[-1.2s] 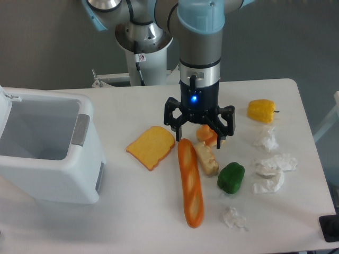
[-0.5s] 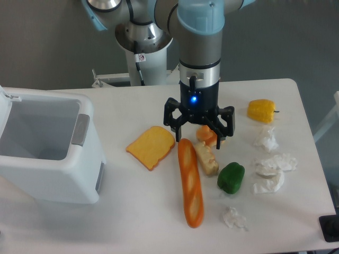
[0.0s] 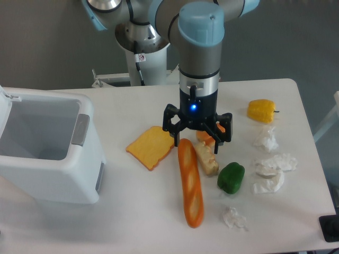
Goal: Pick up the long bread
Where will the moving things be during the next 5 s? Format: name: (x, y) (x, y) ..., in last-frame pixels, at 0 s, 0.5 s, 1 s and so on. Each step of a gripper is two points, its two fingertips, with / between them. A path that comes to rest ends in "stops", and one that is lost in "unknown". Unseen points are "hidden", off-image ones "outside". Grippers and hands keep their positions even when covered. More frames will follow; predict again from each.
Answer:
gripper: (214, 151)/(178, 144) (213, 159)/(178, 154) (215, 155)/(182, 151) (220, 145)/(189, 142) (224, 140)/(193, 138) (224, 143)/(194, 141) (230, 149)/(201, 151) (226, 171)/(195, 171) (219, 195)/(188, 193) (220, 208)/(189, 206) (214, 211)/(184, 209)

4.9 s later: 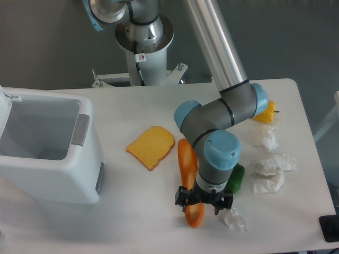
long orange baguette: (191, 183) (191, 183) (191, 183) (191, 183) (191, 183) (192, 183) (192, 183) (193, 183) (190, 179) (187, 165) (186, 152)
gripper: (216, 211)/(186, 209) (212, 211)/(183, 208) (212, 213)/(183, 210) (209, 216)/(181, 212) (207, 215)/(184, 212) (205, 213)/(189, 212) (201, 213)/(194, 212) (203, 211)/(196, 211) (199, 210)/(191, 209) (191, 194)/(183, 192) (189, 179)/(181, 176)

